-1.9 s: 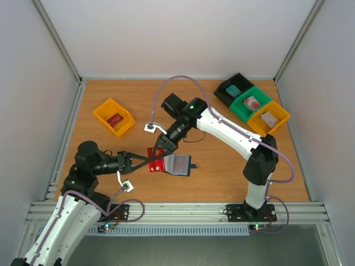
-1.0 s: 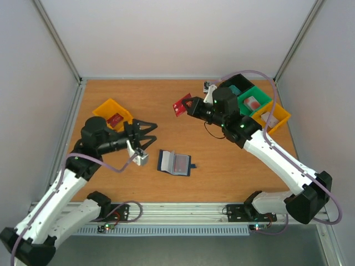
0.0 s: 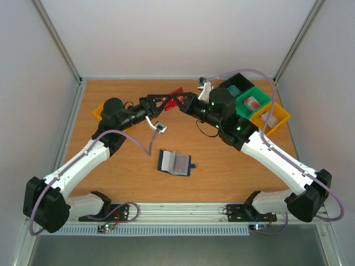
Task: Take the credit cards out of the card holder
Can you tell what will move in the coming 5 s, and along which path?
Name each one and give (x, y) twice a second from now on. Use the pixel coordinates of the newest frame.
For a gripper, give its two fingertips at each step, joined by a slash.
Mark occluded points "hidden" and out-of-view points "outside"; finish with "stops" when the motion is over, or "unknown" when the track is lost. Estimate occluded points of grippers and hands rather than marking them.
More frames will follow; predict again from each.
red credit card: (174, 99) (170, 99) (167, 100) (165, 103) (165, 130) (164, 150) (150, 141) (127, 126) (116, 119) stops
robot's left gripper: (171, 97)/(170, 100) (170, 112)/(170, 112) (162, 106)/(162, 106) (162, 108)/(162, 108) (151, 122)/(158, 141) (159, 140)/(160, 149) (161, 147)/(161, 147) (144, 117)/(144, 117) (112, 107)/(112, 107) (110, 109)/(110, 109) (113, 114)/(114, 114)
robot's right gripper: (173, 95)/(173, 95) (169, 97)/(181, 91) (180, 110)/(181, 86) (170, 108)/(170, 108) (171, 129)/(171, 129) (170, 152)/(170, 152) (168, 148)/(168, 148) (187, 132)/(198, 114) (191, 126)/(205, 111) (190, 127)/(204, 113) (189, 128)/(202, 114)

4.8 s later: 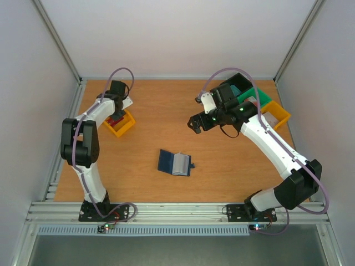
robot's left gripper: (112, 112)/(112, 112) (114, 114)/(116, 117) (111, 108)/(121, 119) (136, 109)/(149, 122) (156, 156)/(163, 158) (162, 161)/(163, 161) stops
robot's right gripper: (190, 128)/(203, 114) (188, 127)/(200, 113) (188, 127)/(200, 112) (192, 142)/(200, 139) (181, 165)/(185, 164) (170, 161)/(174, 161) (163, 156)/(167, 155) (184, 159)/(189, 157) (181, 162)/(185, 160) (181, 162)/(186, 161) (175, 161)/(180, 160)

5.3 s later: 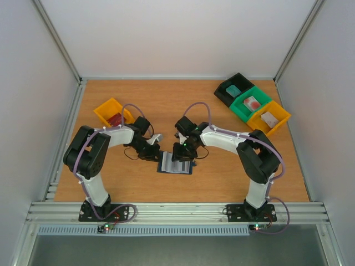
robot's left gripper: (162, 161)/(162, 161) (159, 159)/(166, 159) (162, 158)/(169, 157) (164, 159)/(165, 159) stops
robot's right gripper: (173, 161)/(178, 160) (174, 160)/(174, 160) (174, 160)/(174, 160) (173, 160)/(178, 158) (180, 156)/(181, 155) (181, 158)/(184, 157) (171, 162)/(175, 160) (161, 162)/(165, 161) (172, 159)/(178, 158) (175, 160)/(182, 158) (169, 160)/(178, 159)

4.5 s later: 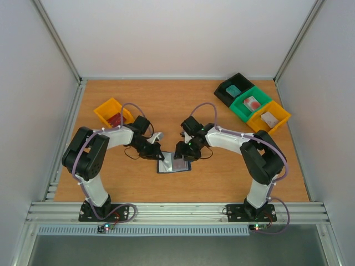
red VIP credit card: (179, 161) (179, 161) (178, 161) (178, 161) (178, 161) (178, 161) (178, 160) (178, 160) (176, 159) (175, 158) (178, 141)
blue card holder: (174, 162) (174, 161) (174, 161) (173, 161) (173, 161) (173, 161) (173, 161) (173, 161) (171, 161) (169, 160) (172, 143)
robot's left gripper: (163, 159)/(164, 159) (163, 159)/(164, 159) (162, 159)/(164, 159) (156, 158)/(164, 158) (147, 141)/(155, 141) (168, 137)/(172, 138) (172, 160)/(177, 160) (169, 163)/(173, 162) (167, 163)/(171, 162) (170, 161)/(172, 160) (167, 133)/(170, 133)
robot's right gripper: (175, 160)/(182, 159) (168, 161)/(177, 159) (163, 161)/(171, 159) (158, 158)/(166, 156) (158, 161)/(166, 160) (171, 146)/(178, 145) (184, 158)/(193, 156) (180, 162)/(190, 160) (176, 160)/(182, 160) (173, 159)/(174, 159) (177, 142)/(178, 142)

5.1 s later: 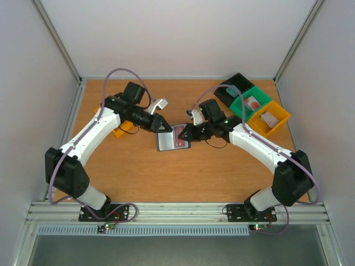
red VIP credit card: (180, 136) (181, 129) (182, 125) (181, 127) (184, 129) (181, 133) (178, 135) (176, 137) (175, 140) (171, 141) (161, 136)
blue card holder: (173, 137) (174, 130) (175, 125) (175, 126) (177, 128) (176, 132) (174, 133) (174, 136) (173, 139) (173, 142) (175, 145)
robot's left gripper: (169, 130)/(172, 131) (170, 124)/(173, 129) (172, 128)/(175, 131) (175, 131)/(176, 134) (175, 133)/(175, 133) (173, 137)/(173, 138) (170, 138)/(170, 138) (167, 141)/(167, 141) (166, 142)/(167, 145) (169, 140)/(169, 140) (159, 139)/(159, 139)
robot's right gripper: (179, 138)/(179, 137) (184, 127)/(185, 127) (180, 127)/(181, 126) (180, 130)/(180, 128) (180, 131)/(181, 129) (180, 140)/(180, 131) (185, 138)/(185, 134) (186, 141)/(186, 140) (186, 142)/(186, 141) (186, 144)/(186, 143) (191, 141)/(191, 141)

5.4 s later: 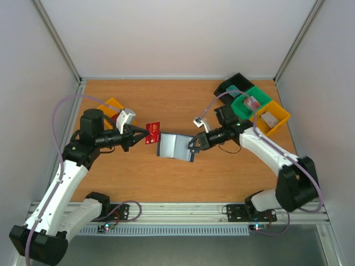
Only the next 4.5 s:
red VIP credit card: (153, 133) (153, 140) (157, 146) (164, 161) (166, 156) (178, 114) (177, 99) (176, 96) (174, 99) (177, 105)
blue card holder: (176, 147) (173, 157) (175, 160) stops
robot's left gripper: (148, 132)/(148, 132) (148, 139)/(148, 139) (153, 144)/(153, 144) (160, 159)/(160, 159) (160, 158)/(160, 160) (157, 115)/(164, 133) (177, 99)/(178, 113) (175, 99)/(175, 99) (173, 99)/(173, 99) (173, 103)/(173, 103)
robot's right gripper: (186, 147)/(187, 147) (181, 156)/(181, 156) (191, 153)/(198, 150) (170, 159)/(169, 144) (166, 158)/(166, 158) (182, 112)/(182, 112) (179, 97)/(179, 97) (181, 97)/(181, 97) (174, 96)/(190, 95) (183, 119)/(191, 96)

